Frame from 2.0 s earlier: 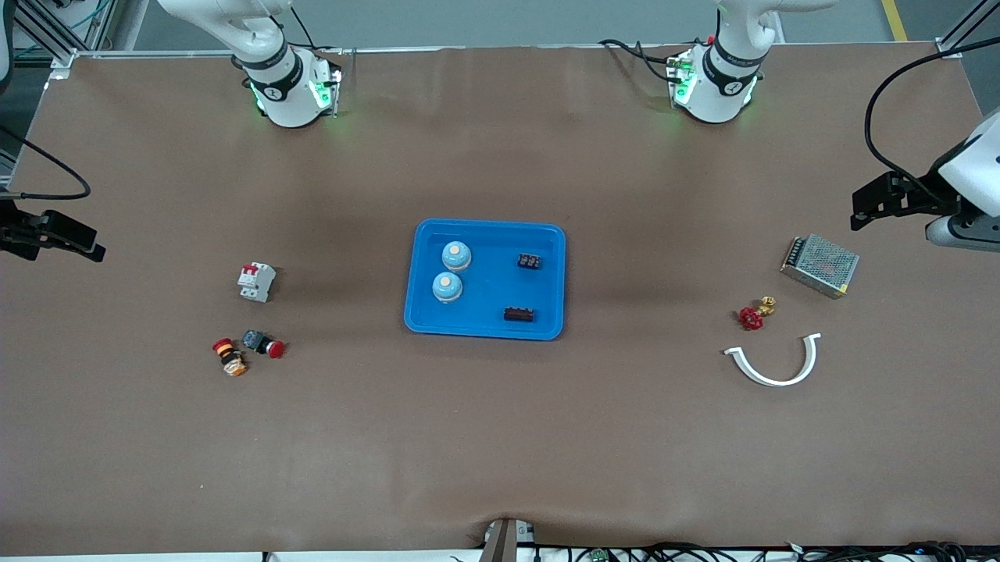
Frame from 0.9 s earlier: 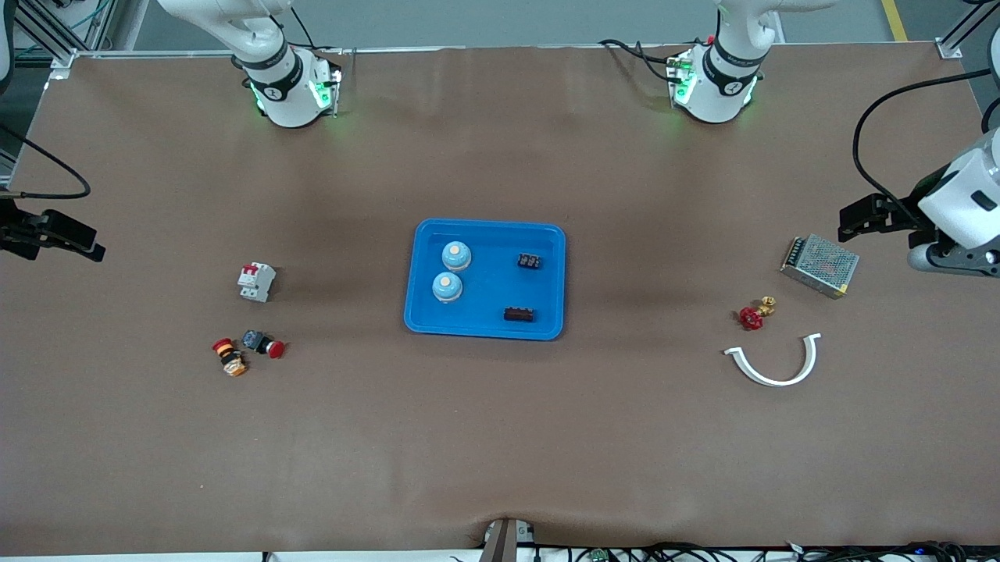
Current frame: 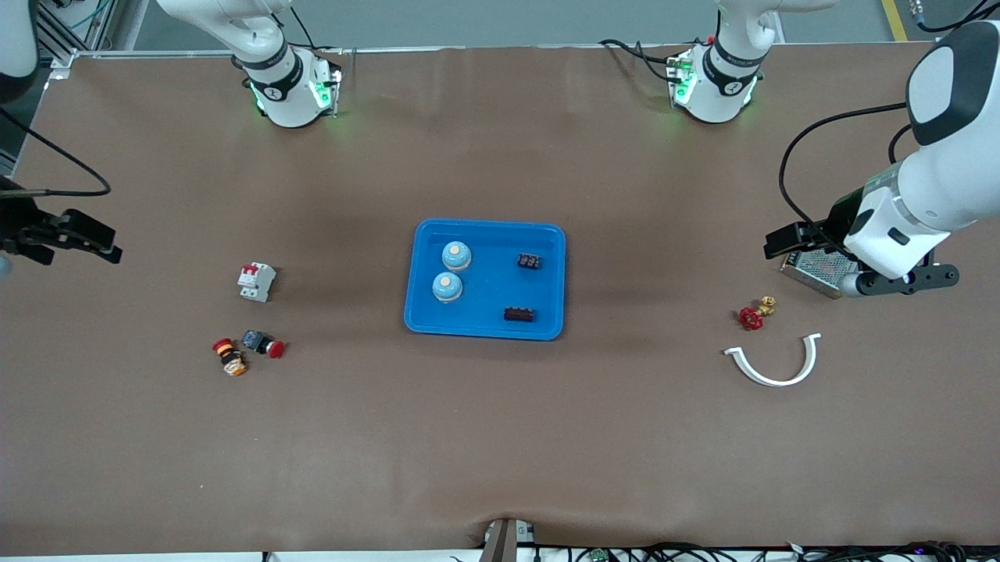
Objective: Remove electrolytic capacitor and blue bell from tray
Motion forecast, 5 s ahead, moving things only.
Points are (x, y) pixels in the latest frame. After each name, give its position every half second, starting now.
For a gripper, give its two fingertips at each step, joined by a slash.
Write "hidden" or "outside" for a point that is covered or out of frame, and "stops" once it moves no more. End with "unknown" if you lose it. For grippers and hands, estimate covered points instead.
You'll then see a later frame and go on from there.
robot's left gripper: (769, 254)/(823, 248) (720, 282)/(758, 254) (656, 306)/(678, 264) (609, 325)/(619, 281) (578, 334)/(585, 291) (550, 332)/(557, 290) (536, 335)/(539, 294) (523, 326)/(526, 287) stops
robot's right gripper: (54, 259)/(117, 258) (132, 251)/(195, 249) (238, 227)/(299, 224) (311, 228)/(368, 227) (383, 249)/(435, 252) (386, 278)/(434, 279) (399, 281)/(444, 279) (410, 281)/(454, 277) (415, 289)/(457, 285) stops

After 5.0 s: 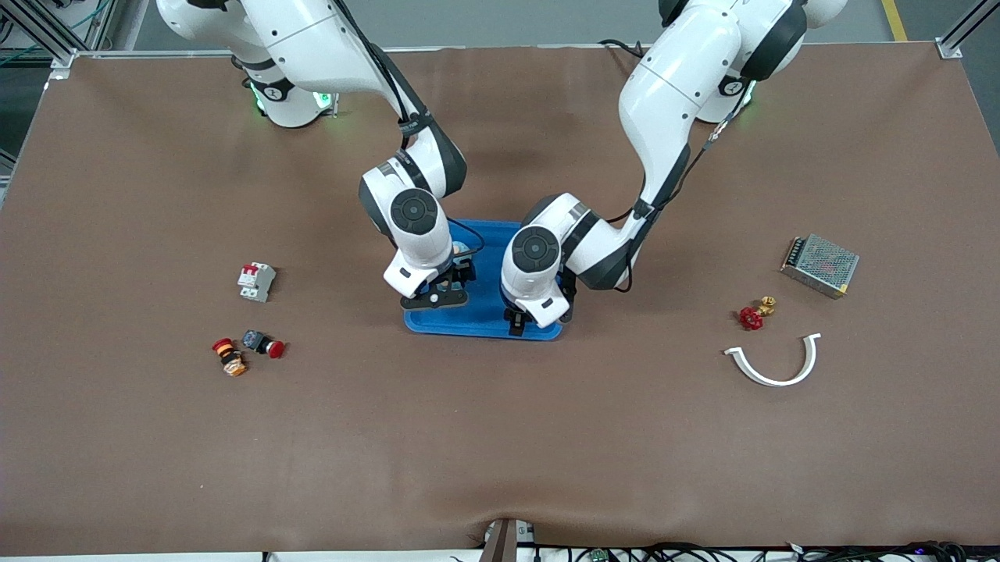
blue bell: (447, 287) (447, 287) (447, 287) (447, 287) (447, 287) (447, 287) (396, 289) (290, 293) (190, 297) (182, 299) (190, 303)
dark brown electrolytic capacitor: (519, 314) (519, 314) hidden hidden hidden hidden hidden hidden hidden (667, 261) (667, 264)
robot's left gripper: (515, 325)/(519, 287) (520, 314)/(522, 300) (525, 291)/(530, 276) (541, 277)/(553, 264) (592, 280)/(607, 271) (641, 289)/(658, 282) (681, 278)/(698, 275) (671, 269)/(687, 269) (662, 261)/(678, 262) stops
robot's right gripper: (421, 288)/(461, 283) (423, 289)/(463, 285) (426, 288)/(465, 283) (427, 289)/(466, 284) (429, 289)/(465, 284) (434, 290)/(461, 286) (413, 290)/(441, 284) (287, 304)/(315, 290) (172, 305)/(196, 285) stops

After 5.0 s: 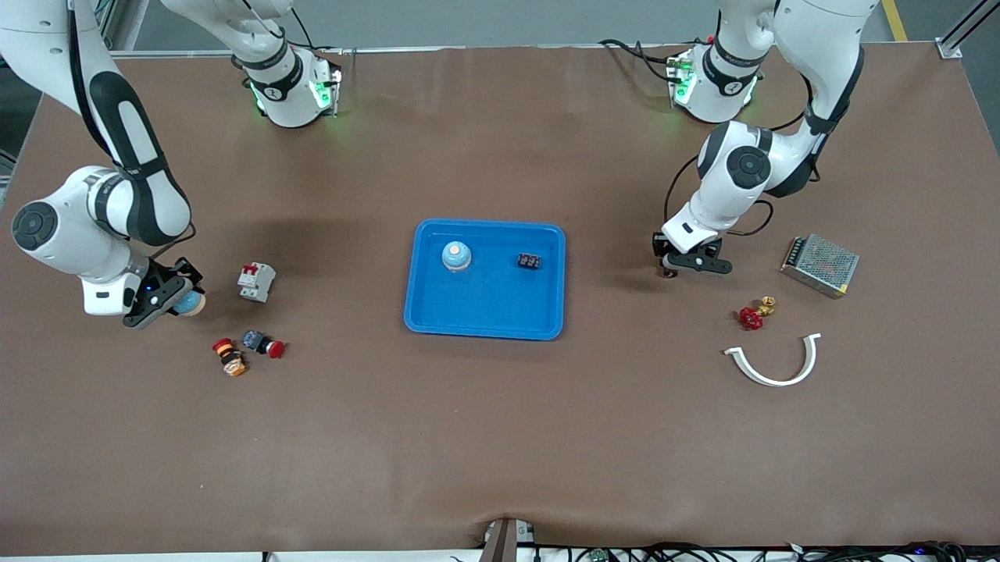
robot's left gripper: (663, 263)/(678, 265) (663, 265)/(677, 267) (663, 265)/(681, 268) (655, 262)/(692, 268) (656, 263)/(695, 266) (640, 261)/(680, 255) (617, 270)/(647, 246) (587, 279)/(604, 245) (565, 279)/(574, 242) (548, 283)/(552, 246) (537, 279)/(542, 242)
robot's right gripper: (175, 311)/(198, 292) (182, 314)/(204, 295) (183, 314)/(206, 295) (167, 318)/(200, 289) (196, 286)/(240, 261) (317, 250)/(366, 243) (405, 238)/(449, 239) (428, 248)/(469, 249) (428, 258)/(468, 259) stops

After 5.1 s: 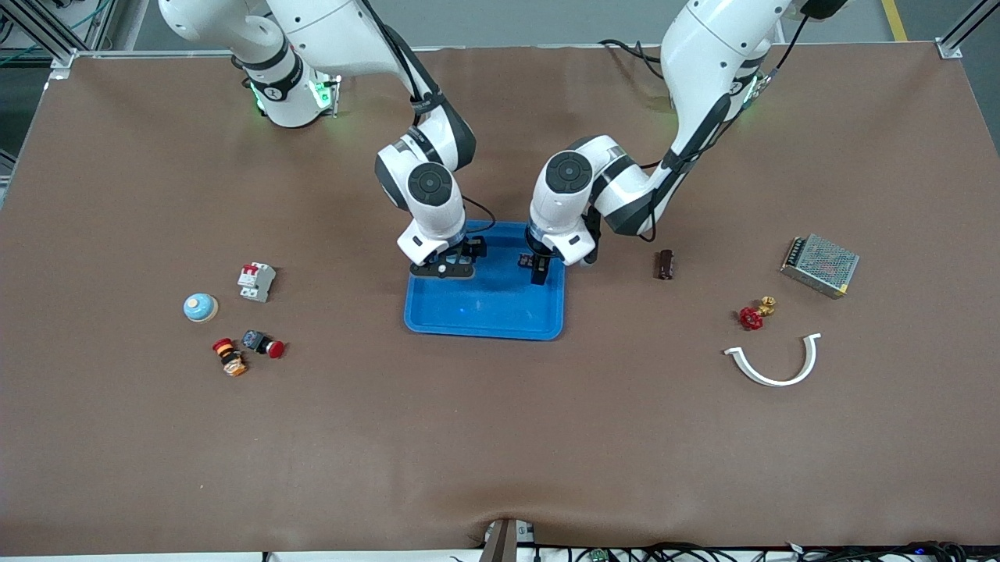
blue bell: (456, 256) (456, 256) (445, 257) (373, 264) (281, 289) (287, 292) (303, 296) (310, 298) stops
robot's left gripper: (536, 278)/(540, 242) (529, 277)/(534, 241) (526, 280)/(531, 245) (527, 282)/(531, 254) (528, 278)/(530, 265) (534, 285)/(538, 272) (552, 300)/(562, 289) (582, 312)/(596, 306) (610, 316)/(626, 314) (641, 322)/(657, 323) (644, 316)/(659, 318)
robot's right gripper: (434, 257)/(472, 258) (443, 258)/(472, 258) (440, 255)/(467, 255) (352, 257)/(384, 253) (267, 287)/(299, 277) (270, 297)/(300, 287) (292, 299)/(319, 289) (298, 303)/(324, 292) (292, 307)/(328, 292) (269, 305)/(308, 290) (223, 282)/(274, 271)

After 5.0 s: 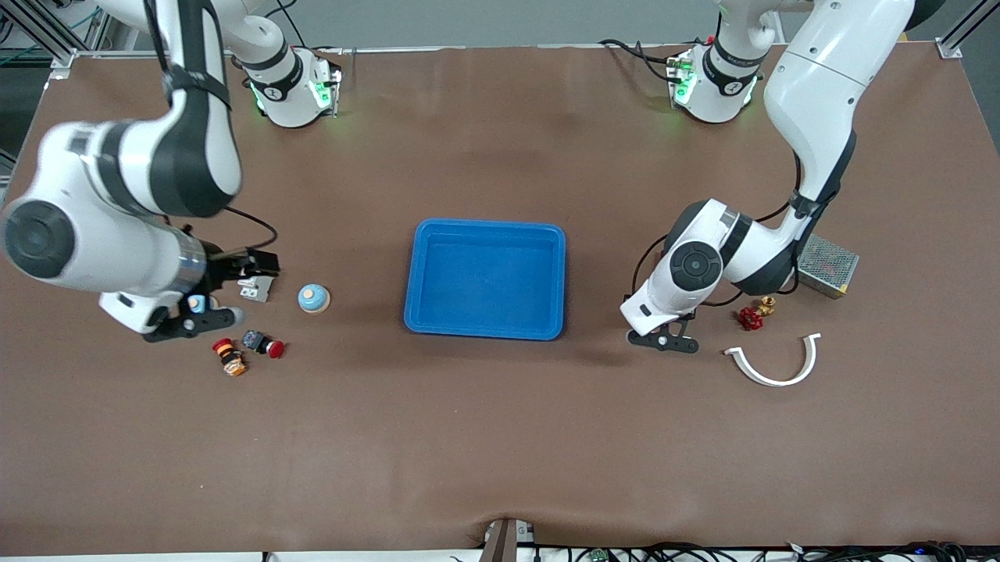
robot's left gripper: (643, 316)/(659, 318) (646, 317)/(662, 320) (655, 319)/(670, 321) (656, 319)/(671, 322) (655, 319)/(670, 321) (655, 319)/(670, 321) (645, 316)/(683, 322) (644, 317)/(686, 323) (646, 317)/(688, 323) (654, 320)/(680, 323) (659, 321)/(674, 323)
robot's right gripper: (219, 280)/(270, 269) (180, 258)/(239, 248) (180, 263)/(237, 253) (180, 263)/(237, 253) (175, 266)/(231, 257) (175, 267)/(231, 258) (159, 266)/(217, 258) (159, 266)/(217, 258) (129, 270)/(190, 262) (32, 240)/(97, 233) (86, 239)/(149, 232)

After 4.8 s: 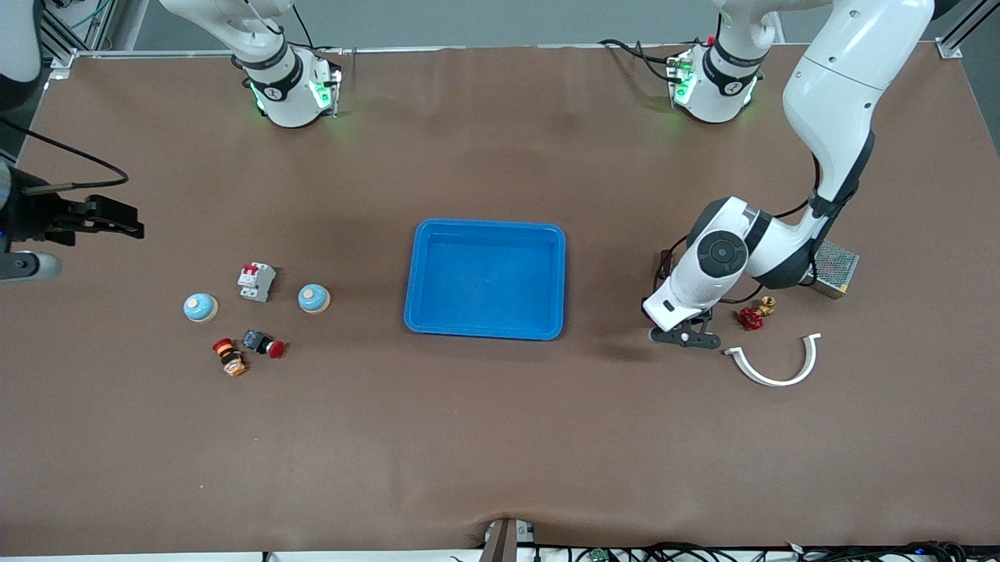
robot's left gripper: (659, 321)/(674, 323) (659, 321)/(674, 323) (655, 320)/(670, 322) (654, 320)/(668, 321) (644, 317)/(676, 321) (639, 316)/(680, 320) (640, 317)/(681, 321) (648, 320)/(691, 324) (661, 318)/(707, 319) (701, 316)/(749, 316) (707, 309)/(757, 309)
robot's right gripper: (79, 239)/(142, 232) (125, 243)/(188, 238) (137, 271)/(193, 269) (104, 265)/(160, 263) (72, 251)/(131, 248) (71, 247)/(131, 244) stops

